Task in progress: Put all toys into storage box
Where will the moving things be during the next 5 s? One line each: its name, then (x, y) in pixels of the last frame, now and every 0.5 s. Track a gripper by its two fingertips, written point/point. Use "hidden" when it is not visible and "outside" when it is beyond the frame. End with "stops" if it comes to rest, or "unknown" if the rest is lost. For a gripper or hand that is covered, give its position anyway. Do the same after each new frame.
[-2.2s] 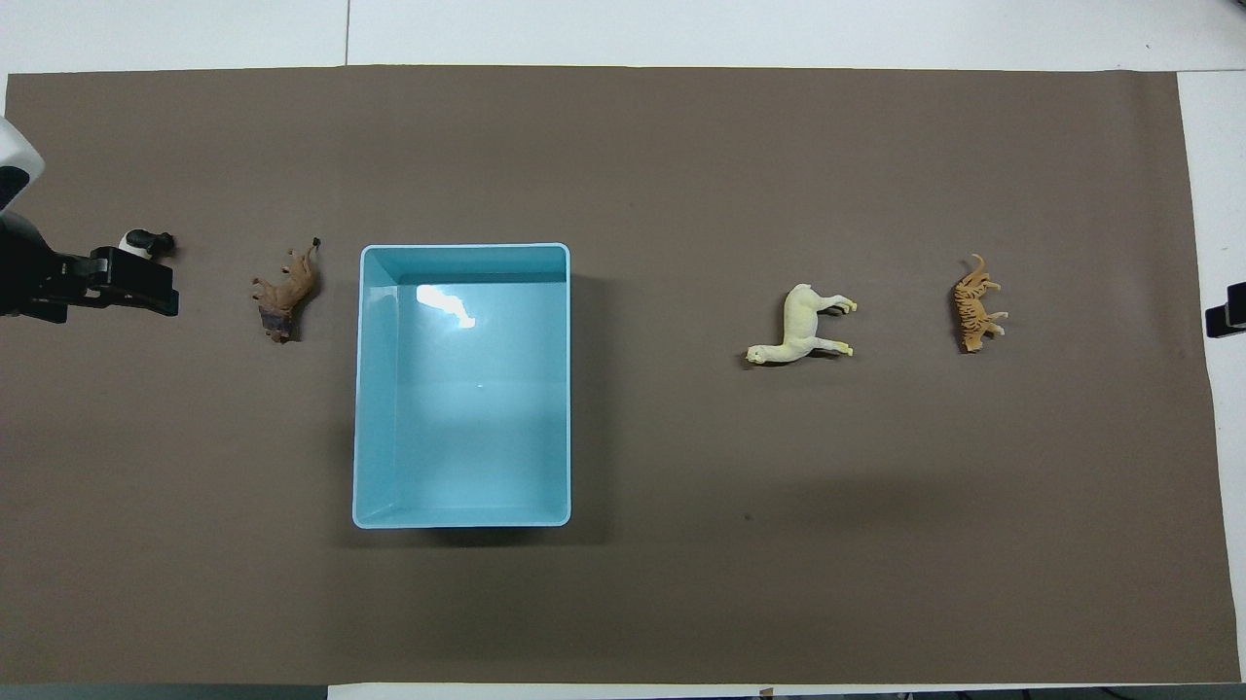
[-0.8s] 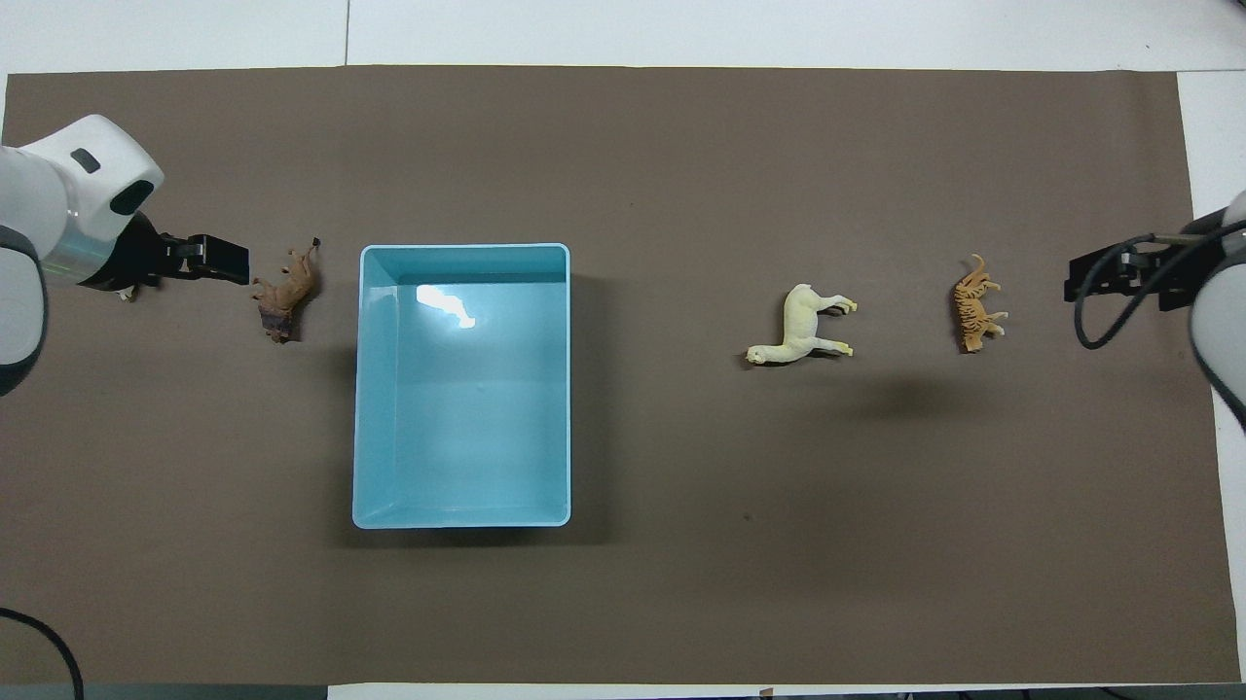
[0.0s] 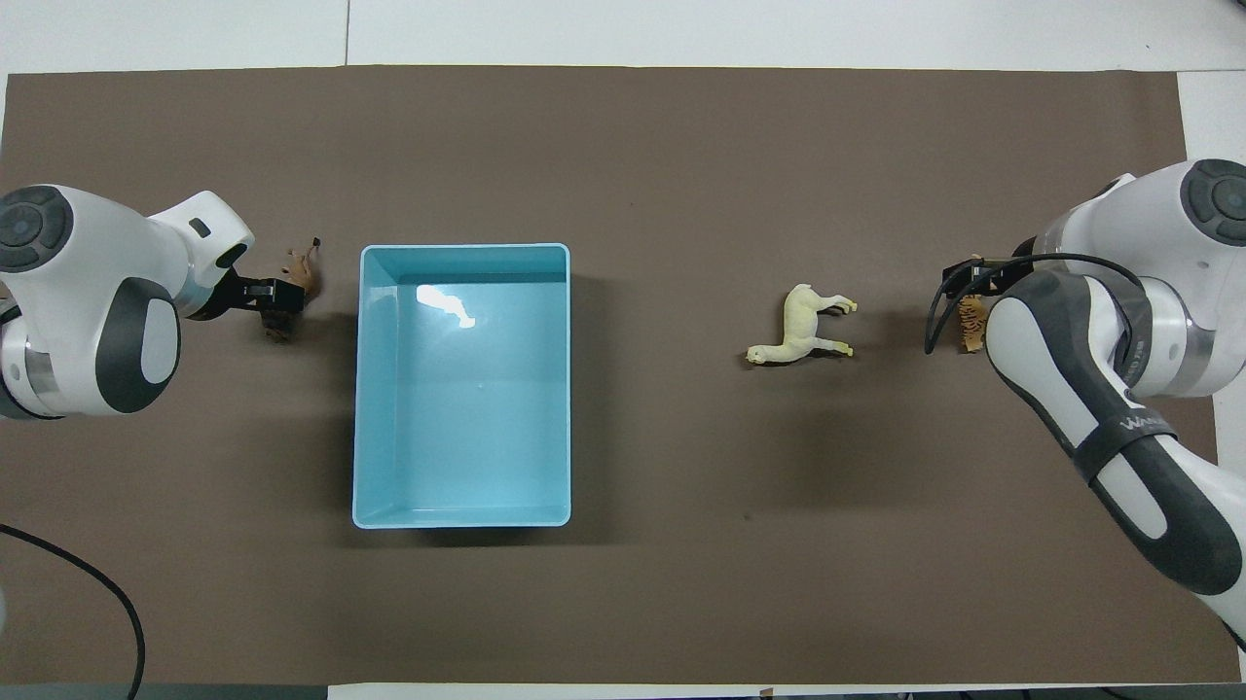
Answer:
brown toy lion: (286, 296) (286, 296) (279, 285) (315, 280) (432, 323) (498, 401) (498, 401) hidden hidden (498, 404) (498, 404)
orange striped toy tiger: (975, 307) (975, 307) (975, 307) (987, 302) (1024, 285) (1023, 267) (606, 328) (473, 350) (469, 323) stops
black and white toy panda: hidden hidden hidden hidden hidden hidden (134, 264) (134, 264) (135, 264) (143, 261) (239, 248)
robot's left gripper: (289, 300)/(218, 298) (298, 308)/(239, 307) (291, 313)/(259, 312) (271, 271)/(236, 273) (445, 341)/(403, 345) (339, 301)/(253, 302) (135, 240)/(56, 236) (144, 214)/(71, 214) (177, 249)/(110, 248) (162, 253)/(133, 253) (263, 240)/(229, 245)
robot's right gripper: (1023, 292)/(951, 289) (1010, 291)/(941, 289) (1001, 302)/(936, 306) (981, 302)/(958, 304) (1021, 277)/(995, 279) (1053, 251)/(1019, 251) (600, 307)/(565, 297) (477, 338)/(450, 330) (569, 309)/(497, 267) (785, 256)/(707, 222) (842, 286)/(774, 265)

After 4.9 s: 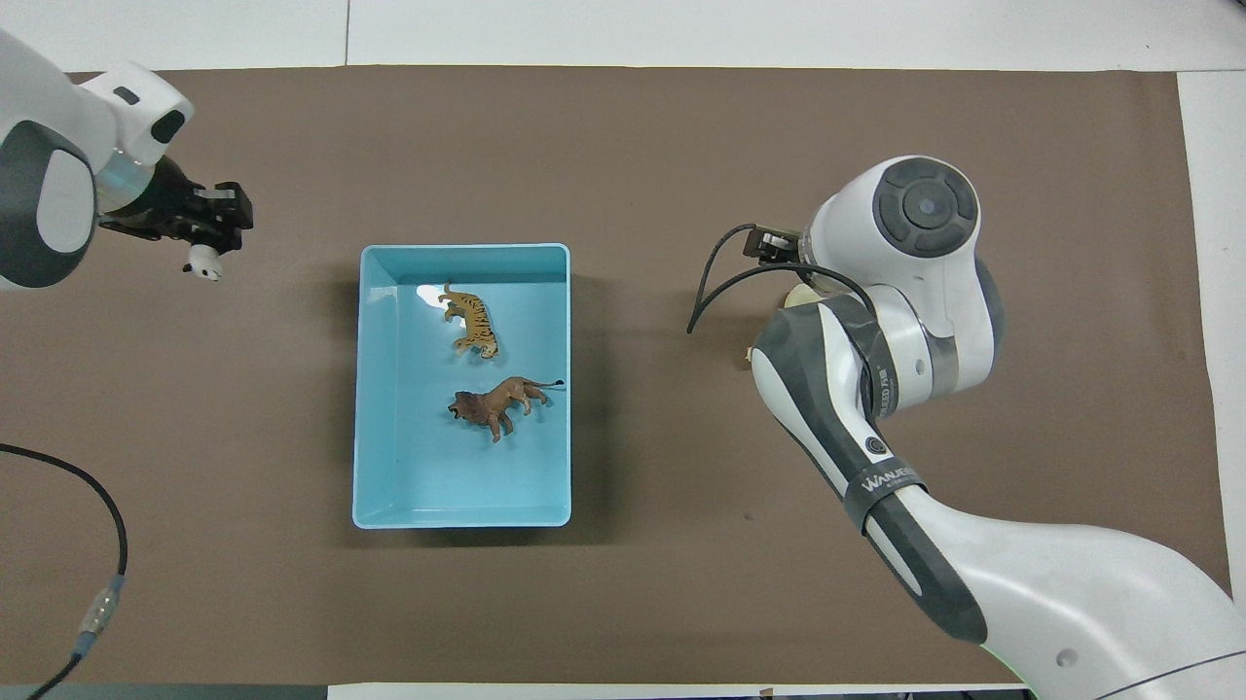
black and white toy panda: (208, 233) (398, 328) (418, 340) (411, 332) (402, 329) (401, 329) (401, 329) (397, 330) (402, 342) (414, 382) (419, 401)
cream toy llama: (802, 327) (802, 327) (802, 327) (809, 320) (830, 301) (861, 277) (870, 274) (870, 274) (870, 274) (873, 269) (812, 220)
robot's left gripper: (238, 233)/(204, 238) (431, 337)/(395, 347) (442, 326)/(363, 349) (410, 313)/(331, 341) (414, 315)/(335, 342) (414, 314)/(336, 341) (414, 314)/(336, 341) (414, 313)/(336, 340) (407, 317)/(356, 338) (410, 311)/(358, 335) (380, 287)/(297, 316)
robot's right gripper: (836, 280)/(766, 258) (842, 312)/(774, 297) (838, 317)/(774, 305) (820, 308)/(787, 302) (835, 284)/(798, 276) (872, 257)/(833, 248) (880, 254)/(841, 246) (882, 253)/(842, 246) (882, 253)/(842, 246) (882, 251)/(843, 243) (839, 206)/(798, 191)

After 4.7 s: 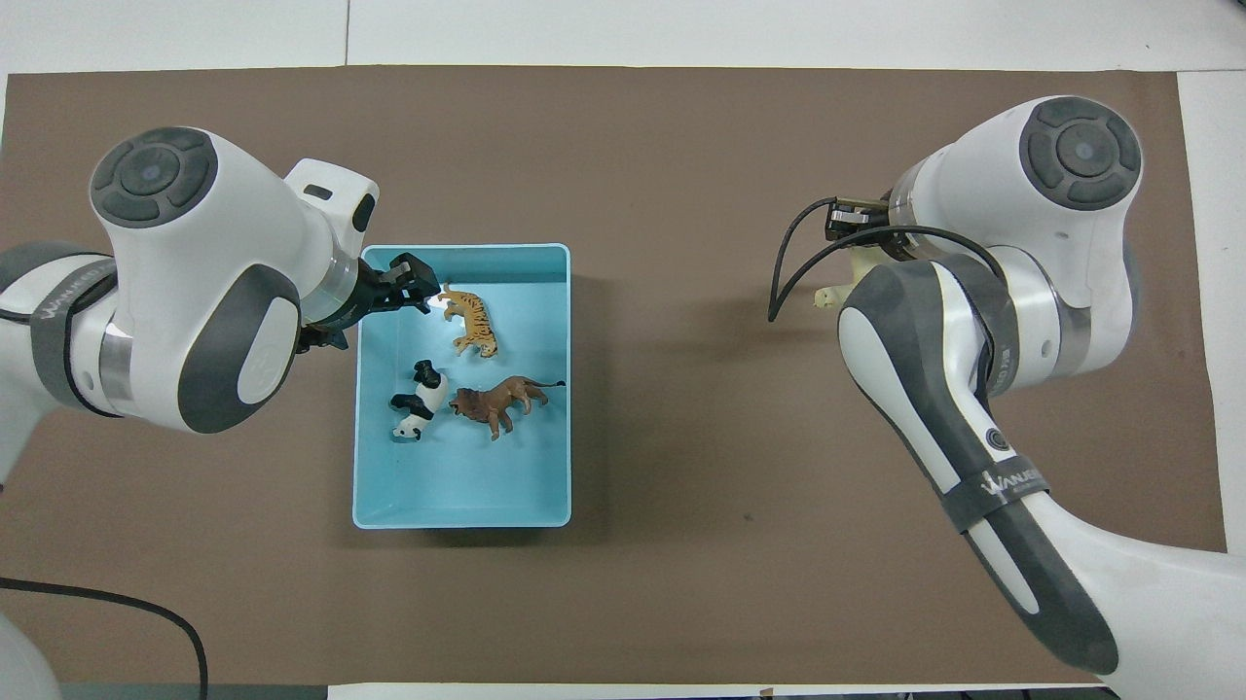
cream toy llama: (874, 266) (778, 194) (554, 240) (449, 291) (432, 315) stops
robot's left gripper: (418, 303)/(345, 336) (314, 285)/(222, 308) (205, 298)/(102, 306) (164, 311)/(56, 316) stops
robot's right gripper: (882, 246)/(842, 239) (786, 183)/(746, 162) (554, 219)/(515, 189) (472, 275)/(437, 253) (464, 289)/(410, 249) (497, 276)/(432, 222) (756, 170)/(675, 131) (1012, 144)/(922, 143) (1194, 215)/(1097, 207) outside/(1180, 304) outside/(1207, 307)

